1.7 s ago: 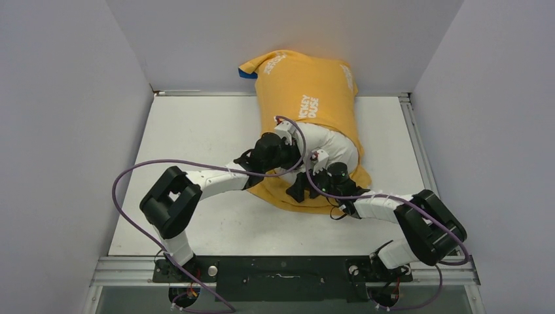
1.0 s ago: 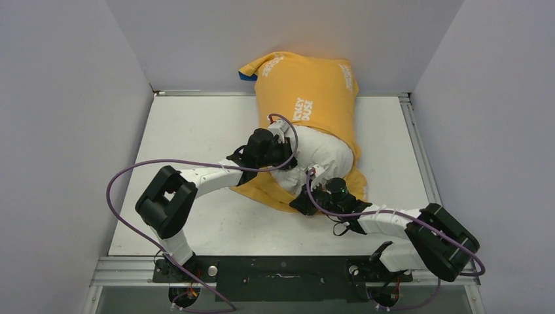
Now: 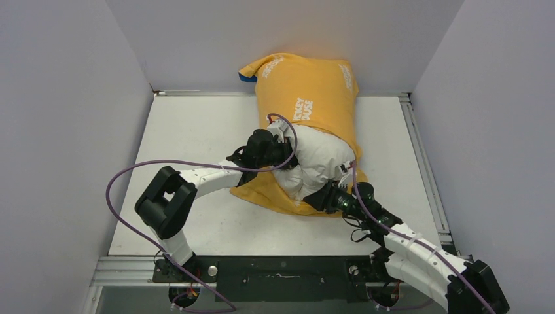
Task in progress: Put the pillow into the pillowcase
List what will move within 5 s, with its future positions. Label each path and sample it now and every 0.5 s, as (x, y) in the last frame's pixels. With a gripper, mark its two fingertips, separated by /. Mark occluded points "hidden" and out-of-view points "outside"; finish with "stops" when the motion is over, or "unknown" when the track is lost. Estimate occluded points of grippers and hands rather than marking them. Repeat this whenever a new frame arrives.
white pillow: (310, 127) (310, 127) (310, 127) (310, 126) (307, 127) (303, 128) (303, 125) (303, 123) (304, 122) (299, 124) (294, 122)
robot's left gripper: (300, 160)/(302, 160) (300, 160)/(302, 160) (300, 161)/(302, 161) (300, 159)/(301, 159) (267, 158)/(287, 161) (233, 175)/(258, 175) (262, 186)/(275, 180) (292, 131)/(293, 129) (291, 136)/(293, 134) (264, 141)/(278, 126) (263, 158)/(266, 150)
robot's right gripper: (304, 198)/(310, 198) (316, 204)/(324, 207) (321, 198)/(324, 199) (324, 201)/(325, 201) (321, 197)/(338, 201) (321, 177)/(340, 179) (317, 161)/(338, 162) (305, 129)/(330, 123) (285, 148)/(310, 136) (288, 142)/(292, 142) (282, 133)/(284, 135)

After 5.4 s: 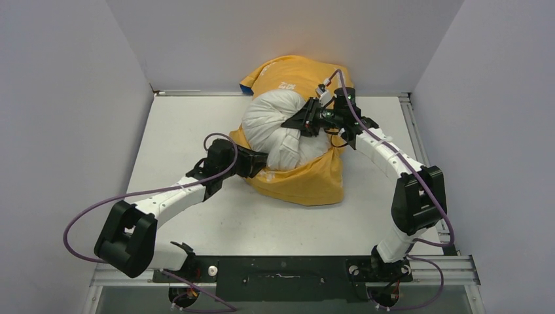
robot's left gripper: (265, 163)/(267, 155) (257, 176)/(260, 160) (258, 170)/(263, 152) (255, 160)/(258, 149) (241, 139)/(246, 130) (251, 145)/(254, 139) (258, 151)/(260, 147) (254, 164)/(257, 159) (258, 162)/(260, 157) (264, 165)/(269, 155) (272, 163)/(274, 157)

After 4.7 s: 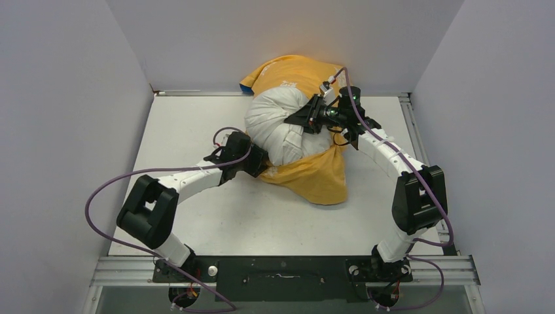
white pillow: (293, 119) (292, 118) (285, 116) (281, 124) (286, 128) stops
yellow and blue Mickey Mouse pillowcase: (296, 129) (295, 129) (289, 129) (284, 133) (282, 134) (281, 135) stops
robot's left gripper: (267, 166)/(272, 156) (271, 160)/(272, 159) (251, 153)/(252, 152) (241, 140)/(242, 139) (239, 134)/(239, 133) (236, 136)/(237, 135) (240, 136)/(240, 135) (242, 134)/(242, 133) (242, 125)/(243, 123) (237, 122)/(238, 121) (251, 106)/(252, 104)
robot's right gripper: (286, 120)/(288, 123) (287, 121)/(288, 123) (286, 112)/(287, 115) (269, 125)/(272, 126) (267, 150)/(270, 148) (256, 165)/(275, 152) (275, 112)/(294, 107) (256, 121)/(261, 119) (257, 145)/(259, 145) (249, 150)/(260, 144) (261, 127)/(276, 124)

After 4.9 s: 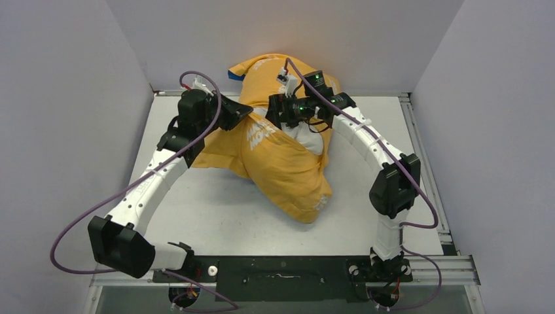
white pillow: (287, 132) (280, 138) (280, 139) (282, 137) (291, 128) (296, 129) (300, 134) (304, 139) (303, 145) (301, 151) (302, 151)
yellow and blue Mickey Mouse pillowcase: (278, 136) (277, 146) (277, 148) (277, 146) (288, 132) (293, 132) (298, 138) (301, 144) (299, 149) (298, 155) (299, 155)
robot's left gripper: (249, 108)/(250, 107) (222, 106)/(238, 93) (229, 138)/(249, 128) (264, 126)/(271, 120) (249, 101)/(270, 96) (216, 126)/(236, 121) (233, 119)/(235, 118) (238, 135)/(240, 134) (236, 119)/(248, 114) (225, 116)/(243, 107) (235, 147)/(245, 143)
robot's right gripper: (260, 131)/(274, 127) (276, 105)/(297, 103) (309, 122)/(331, 126) (305, 140)/(307, 141) (282, 124)/(301, 123) (255, 123)/(275, 119) (243, 103)/(261, 98) (241, 118)/(250, 116) (237, 148)/(249, 143) (252, 123)/(265, 124) (260, 132)/(276, 128)

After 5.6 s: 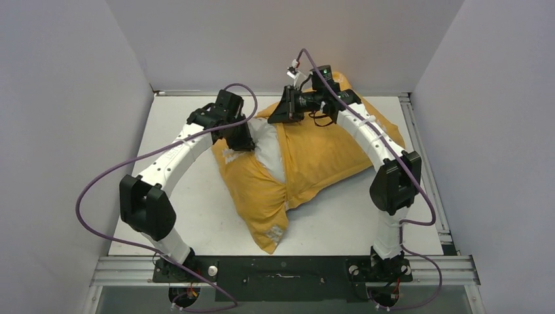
robot's left gripper: (252, 149)/(255, 148) (250, 153)/(253, 152) (227, 141)/(241, 131) (247, 157)/(249, 156) (255, 113)/(256, 112) (238, 141)/(252, 131) (242, 156)/(248, 152) (248, 151)/(249, 150) (258, 134)/(259, 133) (276, 130)/(277, 129) (263, 122)/(277, 115)
robot's right gripper: (267, 122)/(268, 122) (248, 131)/(249, 132) (261, 156)/(263, 156) (262, 156)/(264, 155) (264, 156)/(265, 156) (264, 156)/(265, 155) (264, 156)/(265, 156) (264, 156)/(266, 155) (266, 155)/(268, 155) (273, 149)/(274, 149) (277, 111)/(290, 119)

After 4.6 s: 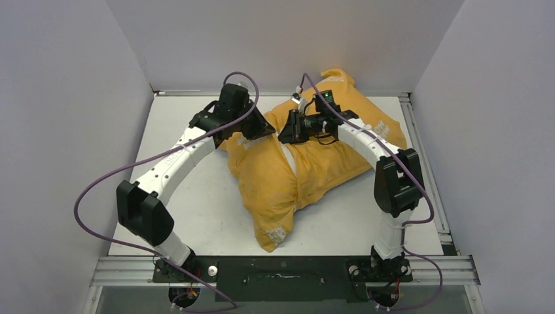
white pillow: (309, 152) (309, 149) (309, 146) (307, 140) (302, 127) (315, 126) (333, 137) (317, 144) stops
yellow and blue Mickey Mouse pillowcase: (306, 155) (307, 153) (306, 150) (304, 144) (299, 131) (313, 128) (331, 138) (315, 147) (316, 150) stops
robot's left gripper: (273, 131)/(274, 130) (260, 118)/(281, 109) (239, 124)/(267, 121) (236, 125)/(262, 117) (234, 123)/(258, 113) (223, 126)/(248, 116) (242, 140)/(267, 131) (224, 141)/(249, 131) (202, 151)/(223, 136) (169, 170)/(195, 160) (175, 173)/(201, 168)
robot's right gripper: (274, 144)/(276, 145) (284, 107)/(298, 114) (354, 129)/(366, 148) (350, 163)/(353, 187) (325, 159)/(325, 162) (336, 102)/(337, 103) (317, 78)/(319, 80) (334, 84)/(351, 98) (359, 132)/(381, 144) (381, 153)/(404, 166) (380, 172)/(403, 183)

